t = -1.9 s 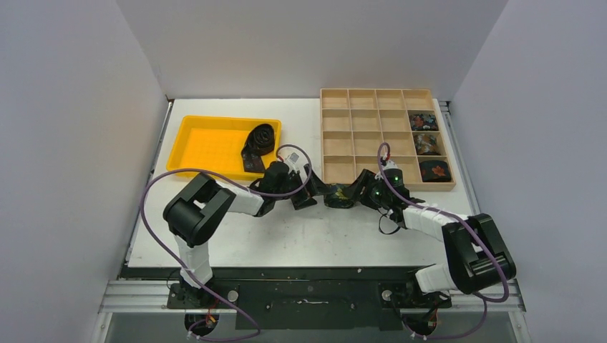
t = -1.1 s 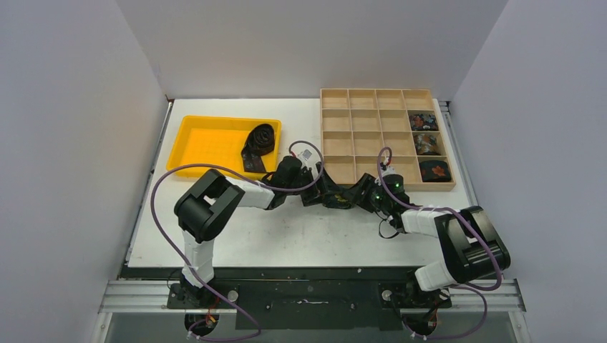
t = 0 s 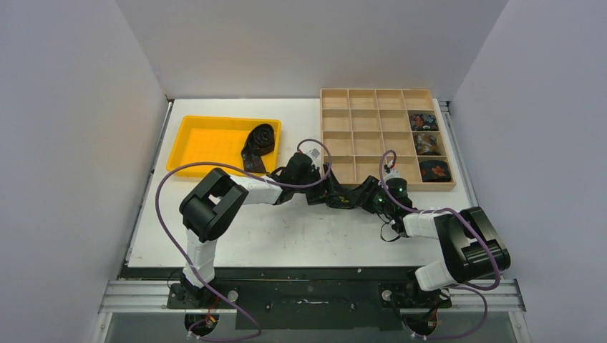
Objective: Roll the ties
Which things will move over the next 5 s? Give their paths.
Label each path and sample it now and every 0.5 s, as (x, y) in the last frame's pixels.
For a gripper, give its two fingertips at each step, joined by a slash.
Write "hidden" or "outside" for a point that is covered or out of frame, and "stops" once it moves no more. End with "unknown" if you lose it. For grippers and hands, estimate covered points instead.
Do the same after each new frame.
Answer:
green and yellow floral rolled tie: (341, 198) (342, 198) (342, 199) (339, 200) (330, 191) (320, 188) (318, 190) (317, 191) (315, 193) (358, 177) (370, 153)
wooden compartment tray: (382, 138) (382, 138) (382, 138) (382, 138) (382, 138) (382, 138) (377, 140) (356, 150) stops
blue and red floral rolled tie: (423, 121) (423, 121) (423, 121) (423, 121) (423, 121) (423, 121) (418, 125) (402, 139) stops
brown patterned rolled tie: (428, 144) (428, 144) (428, 144) (428, 144) (428, 144) (428, 144) (421, 148) (400, 163) (396, 166) stops
black rolled tie with orange flower: (435, 171) (435, 171) (435, 171) (435, 171) (435, 171) (435, 171) (427, 174) (399, 191) hidden (395, 195) (395, 195)
robot's left gripper: (332, 200)/(346, 193) (336, 199)/(341, 197) (337, 201)/(342, 199) (331, 206)/(336, 204) (320, 189)/(326, 188) (309, 188)/(315, 188) (307, 190)/(312, 190) (306, 192)/(312, 191) (304, 193)/(310, 193) (347, 176)/(352, 176) (363, 152)/(367, 151)
robot's right gripper: (346, 196)/(352, 199) (346, 196)/(351, 200) (346, 199)/(358, 205) (364, 180)/(383, 189) (378, 173)/(397, 186) (378, 168)/(396, 176) (373, 177)/(379, 178) (342, 188)/(347, 188) (356, 176)/(377, 182) (405, 160)/(427, 174) (408, 170)/(430, 184)

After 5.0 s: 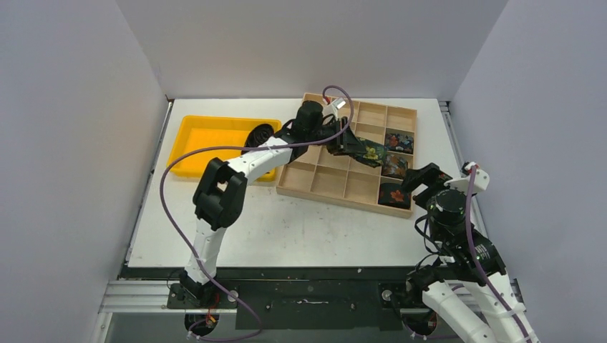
robot's left gripper: (363, 152)/(367, 150) (367, 157)/(370, 155) (367, 157)/(371, 155) (357, 156)/(362, 154) (358, 159)/(364, 158) (362, 161)/(369, 160) (356, 158)/(373, 157) (352, 151)/(364, 151) (364, 155)/(365, 155) (367, 154)/(370, 154) (331, 138)/(353, 137)
robot's right gripper: (408, 170)/(430, 184) (406, 177)/(428, 190) (405, 180)/(428, 192) (406, 180)/(429, 193) (404, 180)/(428, 193) (401, 182)/(425, 193) (402, 182)/(426, 194) (402, 184)/(425, 196) (401, 184)/(425, 196) (402, 184)/(425, 196) (395, 183)/(419, 194)

